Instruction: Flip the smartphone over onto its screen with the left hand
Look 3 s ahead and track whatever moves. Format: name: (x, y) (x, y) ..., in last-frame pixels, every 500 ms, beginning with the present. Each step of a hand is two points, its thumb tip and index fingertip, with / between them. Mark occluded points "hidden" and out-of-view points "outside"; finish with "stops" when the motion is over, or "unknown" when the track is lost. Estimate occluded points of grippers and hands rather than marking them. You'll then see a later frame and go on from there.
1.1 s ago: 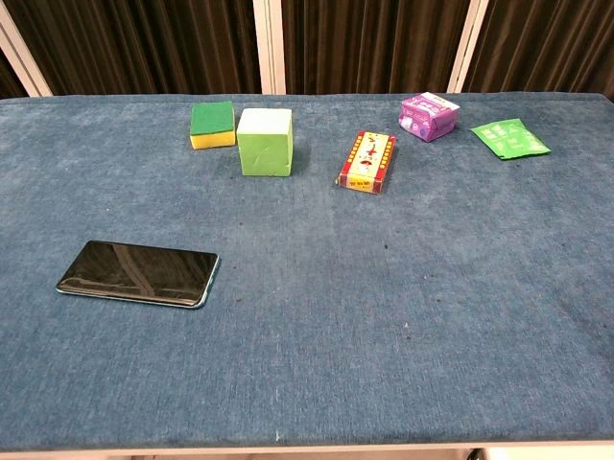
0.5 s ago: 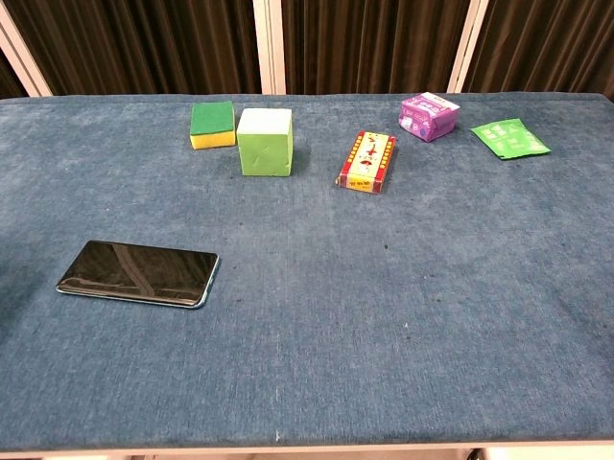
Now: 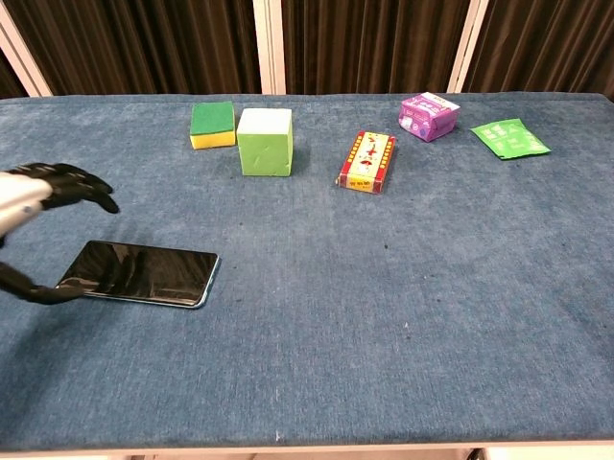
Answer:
light blue smartphone: (140, 273) (140, 273) (140, 272) (141, 266) (139, 260) (145, 255) (153, 260)
left robot hand: (84, 290)/(117, 211) (113, 303)/(143, 231) (128, 306)/(152, 245) (136, 290)/(155, 249) (131, 263)/(147, 249) (137, 253)/(157, 229) (128, 225)/(160, 188)

